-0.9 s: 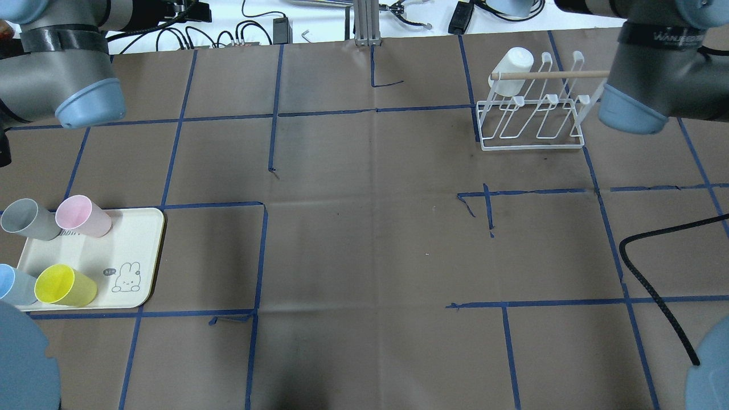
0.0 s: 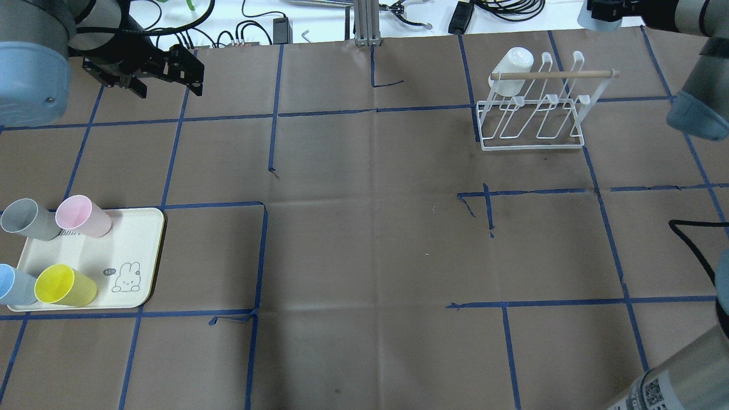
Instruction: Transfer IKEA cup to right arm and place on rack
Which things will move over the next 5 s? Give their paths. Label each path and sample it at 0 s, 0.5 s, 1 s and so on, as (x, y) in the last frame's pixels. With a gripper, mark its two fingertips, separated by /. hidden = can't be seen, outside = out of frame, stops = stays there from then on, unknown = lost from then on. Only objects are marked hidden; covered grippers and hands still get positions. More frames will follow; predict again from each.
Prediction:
light blue cup: (599, 14) (596, 20) (591, 27) (584, 39) (570, 65) (566, 72) (566, 72) (566, 72) (566, 72) hidden hidden
robot's left gripper: (149, 94)/(199, 91) (156, 123)/(212, 120) (160, 134)/(216, 131) stops
robot's right gripper: outside (586, 13)/(616, 5) (579, 26)/(609, 18) (573, 39)/(601, 31) (568, 48)/(601, 40) (578, 29)/(619, 20) (587, 29)/(633, 22) (561, 58)/(613, 52) (544, 74)/(600, 69) (512, 166)/(574, 160) (508, 170)/(571, 164)

